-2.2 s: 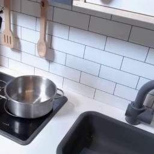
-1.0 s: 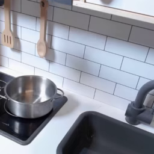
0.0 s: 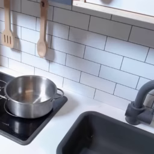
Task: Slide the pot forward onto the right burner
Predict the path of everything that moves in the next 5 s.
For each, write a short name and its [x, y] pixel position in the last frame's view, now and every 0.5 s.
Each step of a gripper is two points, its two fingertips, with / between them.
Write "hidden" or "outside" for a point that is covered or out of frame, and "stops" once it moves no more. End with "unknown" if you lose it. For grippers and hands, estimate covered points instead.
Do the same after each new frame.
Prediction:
gripper: outside outside outside [19, 5]/[19, 5] [6, 31]/[6, 31] outside outside outside outside outside outside

